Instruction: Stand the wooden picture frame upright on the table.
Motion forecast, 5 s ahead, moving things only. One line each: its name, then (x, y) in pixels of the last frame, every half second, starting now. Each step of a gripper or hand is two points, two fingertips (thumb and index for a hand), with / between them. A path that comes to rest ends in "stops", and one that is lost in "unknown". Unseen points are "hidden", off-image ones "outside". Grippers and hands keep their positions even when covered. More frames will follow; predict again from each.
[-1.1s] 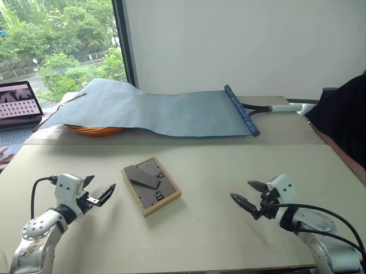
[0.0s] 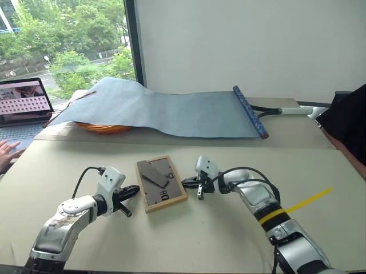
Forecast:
wooden picture frame: (161, 184) (170, 194) (170, 196) (172, 196) (179, 195) (175, 196) (169, 184) (178, 181) (177, 180) (175, 170) (179, 169)
left gripper: (140, 188)/(138, 186) (149, 196)/(148, 194) (146, 202)/(145, 200) (142, 195)/(140, 195) (172, 208)/(168, 208) (174, 211)/(170, 211) (166, 199)/(163, 200) (174, 197)/(170, 198) (171, 196)/(168, 197) (168, 184)/(165, 187) (169, 181)/(167, 183)
right gripper: (181, 184)/(182, 182) (193, 202)/(194, 200) (203, 192)/(204, 190) (212, 190)/(213, 188) (199, 198)/(201, 196) (201, 194)/(202, 191) (208, 174)/(211, 167) (178, 188)/(184, 168) (191, 182)/(193, 167) (214, 140)/(209, 163) (194, 145)/(197, 161)
human hand: (26, 149)/(20, 142) (24, 139)/(18, 132) (21, 150)/(16, 144) (21, 148)/(15, 141) (26, 137)/(19, 130) (16, 133)/(8, 128) (15, 132)/(7, 130) (21, 138)/(10, 132) (27, 145)/(18, 138) (23, 145)/(14, 139) (7, 147)/(2, 143)

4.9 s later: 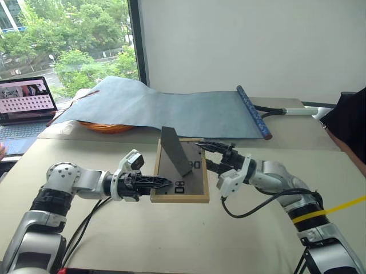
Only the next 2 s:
wooden picture frame: (181, 169) (173, 169) (192, 131) (193, 141) (194, 151)
left gripper: (172, 183)/(169, 185) (157, 174)/(158, 178) (134, 171)/(138, 175) (138, 172)/(143, 179) (141, 174)/(148, 184)
right gripper: (194, 143)/(197, 160) (192, 150)/(193, 164) (198, 148)/(204, 143) (196, 161)/(202, 156) (194, 173)/(199, 169)

